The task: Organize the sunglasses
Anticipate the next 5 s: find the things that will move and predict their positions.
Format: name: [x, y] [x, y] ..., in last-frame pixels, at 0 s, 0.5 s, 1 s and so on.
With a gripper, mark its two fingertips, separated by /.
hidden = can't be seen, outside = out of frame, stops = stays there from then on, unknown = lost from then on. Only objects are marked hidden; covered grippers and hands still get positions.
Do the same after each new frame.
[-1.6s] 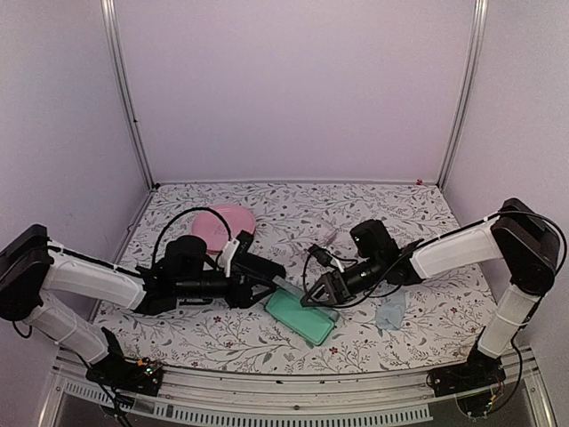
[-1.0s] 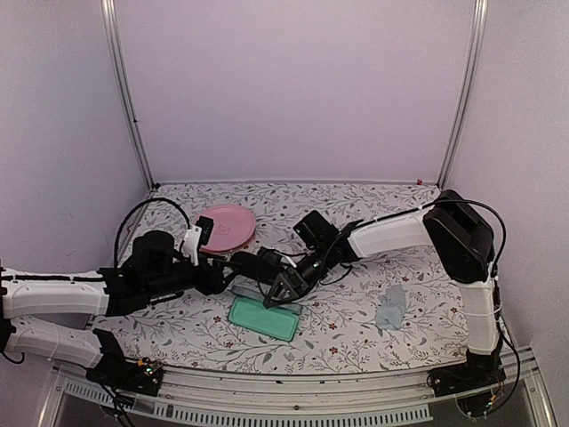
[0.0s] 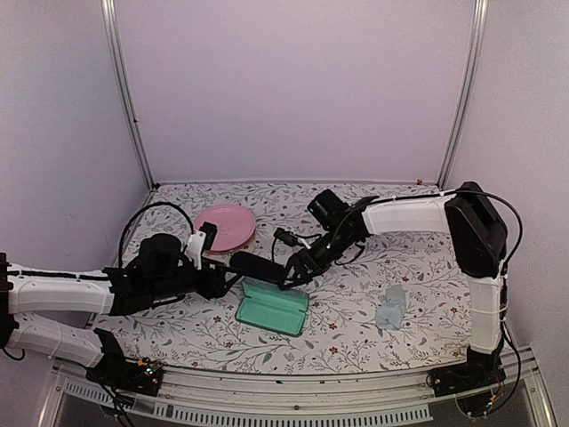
light blue cleaning cloth: [390, 309] [390, 309] [390, 309] [390, 309] [386, 312] [362, 323] [350, 334] [352, 340] stops
robot's left gripper: [224, 266]/[241, 273] [225, 260]/[244, 267] [228, 261]/[248, 268] [229, 260]/[249, 268] [230, 261]/[249, 268] [230, 260]/[249, 268] [230, 259]/[250, 267] [232, 260]/[252, 268] stops
robot's right gripper: [282, 286]/[295, 280] [347, 293]/[368, 286] [372, 307]/[388, 304] [374, 314]/[389, 311] [378, 315]/[387, 313] [368, 315]/[369, 315] [343, 337]/[344, 337] [357, 354]/[362, 351] [346, 353]/[356, 347] [350, 356]/[357, 351] [353, 353]/[354, 352]

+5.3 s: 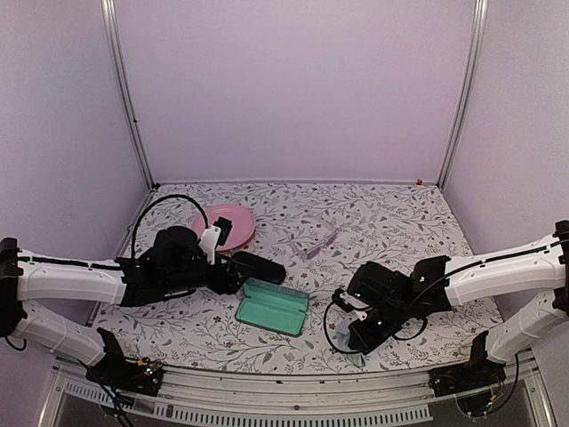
light blue cleaning cloth: [350, 341] [315, 340] [271, 337] [305, 354] [311, 353] [312, 353] [312, 353] [312, 353] [312, 353] [312, 353] [313, 348]
robot's left gripper: [233, 262]/[253, 271] [226, 257]/[244, 268] [200, 266]/[220, 278] [224, 304]/[243, 321] [266, 324]/[280, 346] [291, 328]/[302, 352] [298, 332]/[306, 351] [294, 338]/[301, 354] [298, 343]/[303, 354] [301, 341]/[303, 345] [301, 343]/[301, 343]
robot's right gripper: [350, 347]/[351, 346] [315, 329]/[315, 329] [273, 333]/[273, 332] [323, 349]/[324, 349] [324, 346]/[328, 340] [331, 340]/[339, 331] [328, 349]/[337, 342] [328, 346]/[333, 341] [328, 344]/[331, 342] [329, 340]/[329, 340] [333, 330]/[333, 330]

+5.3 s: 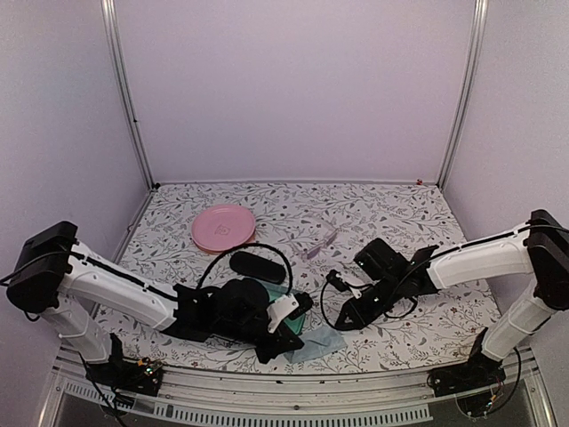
light blue cleaning cloth: [315, 344] [314, 342] [308, 354] [305, 356] [302, 358] [303, 358] [303, 358] [303, 358] [306, 357] [328, 335] [347, 327]
robot's left gripper: [302, 346]/[302, 346] [300, 344]/[300, 344] [291, 377]/[291, 377] [290, 377]/[294, 386] [277, 356]/[286, 373] [271, 337]/[282, 348] [282, 338]/[291, 348] [286, 345]/[290, 351] [286, 347]/[286, 347] [317, 331]/[317, 331] [337, 315]/[337, 315]
robot's right gripper: [337, 326]/[341, 324] [344, 331]/[357, 322] [331, 337]/[347, 329] [325, 337]/[337, 332] [327, 340]/[331, 339] [328, 341]/[329, 340] [326, 338]/[327, 338] [330, 338]/[331, 338] [332, 334]/[333, 334] [349, 320]/[350, 320] [371, 302]/[371, 302]

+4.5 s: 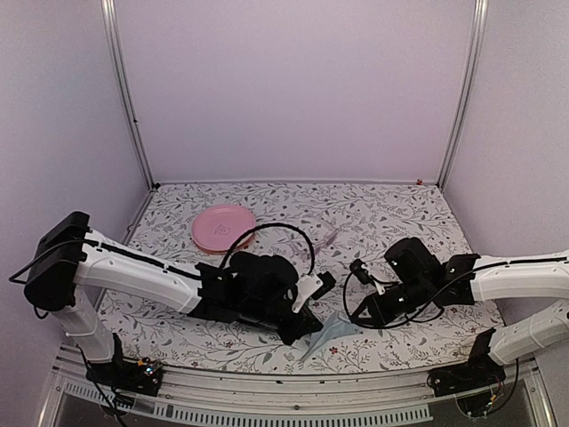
light blue cleaning cloth: [330, 334] [348, 327] [350, 322] [350, 310] [348, 302] [347, 303] [346, 305] [346, 308] [345, 309] [346, 303] [346, 303]
robot's left gripper: [321, 328]/[321, 328] [337, 315]/[337, 315] [333, 310]/[333, 310] [338, 286]/[338, 286] [328, 281]/[328, 281] [331, 284]/[331, 284] [331, 287]/[332, 287] [326, 292]/[326, 292] [324, 295]/[324, 295] [333, 281]/[333, 281] [332, 283]/[332, 284]
robot's right gripper: [352, 319]/[353, 319] [372, 301]/[372, 301] [376, 297]/[376, 297] [379, 287]/[379, 287] [371, 277]/[371, 276] [368, 283]/[369, 283] [370, 290]/[370, 290] [369, 294]/[369, 294] [369, 298]/[370, 298] [367, 274]/[368, 274] [368, 274]/[369, 274]

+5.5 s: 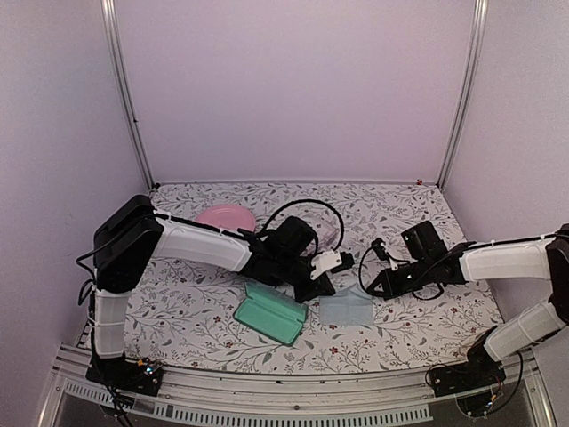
robot's left gripper: [332, 291]/[332, 293] [331, 297]/[331, 299] [331, 302]/[331, 302] [330, 307]/[330, 307] [330, 306]/[330, 312] [331, 303]/[330, 311] [331, 297]/[332, 307] [323, 288]/[327, 302] [321, 295]/[323, 308] [323, 298]/[324, 307] [324, 301]/[324, 308]
robot's right gripper: [369, 290]/[369, 290] [370, 299]/[371, 299] [372, 306]/[372, 306] [373, 309]/[373, 309] [371, 311]/[372, 311] [370, 319]/[374, 319] [371, 316]/[377, 316] [367, 302]/[376, 302] [365, 305]/[375, 305] [369, 303]/[378, 303] [365, 303]/[373, 303]

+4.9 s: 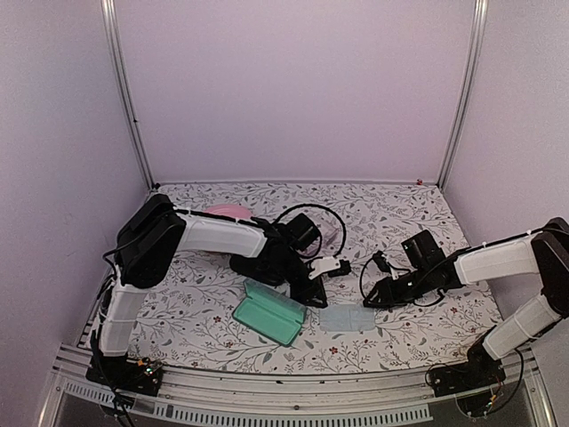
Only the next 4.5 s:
light blue cleaning cloth: [348, 318] [348, 318] [348, 318] [347, 315] [345, 310] [342, 295] [336, 287] [307, 310] [274, 333] [269, 327]
robot's left gripper: [323, 301]/[324, 308] [323, 303]/[324, 308] [323, 308]/[323, 310] [323, 306]/[323, 306] [321, 300]/[321, 300] [325, 281]/[325, 281] [321, 274]/[321, 274] [281, 299]/[281, 299] [250, 321]/[250, 321] [250, 319]/[250, 319]
robot's right gripper: [365, 303]/[374, 302] [365, 305]/[371, 304] [366, 304]/[369, 304] [367, 303]/[367, 303] [367, 297]/[367, 297] [362, 283]/[363, 283] [350, 280]/[351, 279] [326, 302]/[327, 302] [296, 334]/[296, 334] [294, 326]/[294, 326]

